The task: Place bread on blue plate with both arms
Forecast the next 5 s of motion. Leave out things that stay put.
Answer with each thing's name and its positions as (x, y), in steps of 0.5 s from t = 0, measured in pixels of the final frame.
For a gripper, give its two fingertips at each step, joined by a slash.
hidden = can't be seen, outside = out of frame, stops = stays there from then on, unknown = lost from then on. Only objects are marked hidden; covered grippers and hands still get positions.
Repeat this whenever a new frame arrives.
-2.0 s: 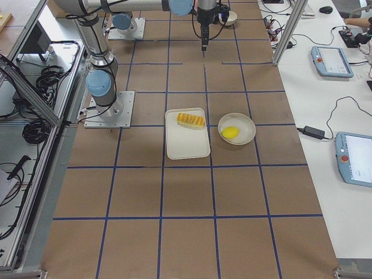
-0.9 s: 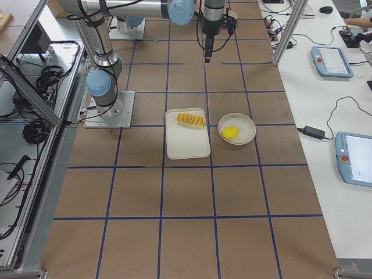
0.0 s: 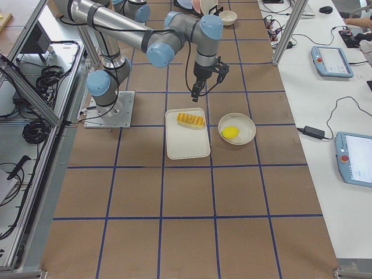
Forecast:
yellow ridged bread loaf: (191, 120) (191, 120) (191, 120) (191, 120) (191, 120) (191, 120) (191, 120) (191, 120) (191, 120) (193, 119) (199, 115)
robot's right gripper: (202, 89)/(195, 101) (198, 89)/(191, 101) (195, 95)/(186, 106) (195, 105)/(187, 116) (198, 107)/(191, 118) (199, 111)/(192, 122) (197, 113)/(191, 124) (194, 113)/(188, 124) (195, 114)/(189, 125) (194, 119)/(193, 122) (201, 117)/(201, 119)

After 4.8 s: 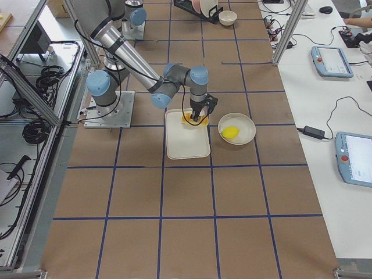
yellow ridged bread loaf: (195, 119) (203, 110) (210, 85) (213, 68) (215, 56) (212, 54) (209, 52) (205, 54) (200, 56) (198, 58) (196, 59)
blue plate: hidden (201, 1) hidden hidden (196, 45) (196, 51) (195, 58) stops
robot's left gripper: outside outside (204, 11)/(204, 11) (201, 31)/(201, 32) (200, 38)/(200, 38) (201, 36)/(201, 39) (202, 22)/(202, 26) outside outside outside outside
robot's right gripper: (197, 119)/(196, 121) (206, 111)/(205, 113) (212, 86)/(212, 88) (216, 62)/(216, 63) (216, 55)/(216, 56) (215, 54)/(215, 55) (210, 51)/(211, 52) (208, 50)/(208, 51) (203, 54)/(203, 55) (198, 57)/(198, 58) (197, 55)/(199, 60)

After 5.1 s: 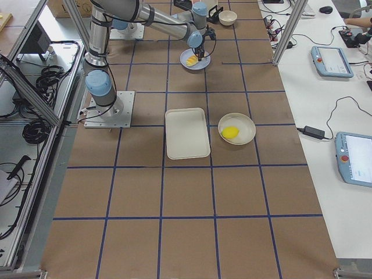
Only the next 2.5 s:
robot's right gripper: (197, 54)/(199, 60) (200, 46)/(204, 55) (216, 39)/(220, 47) (218, 37)/(219, 47) (207, 33)/(208, 44) (204, 31)/(205, 44)

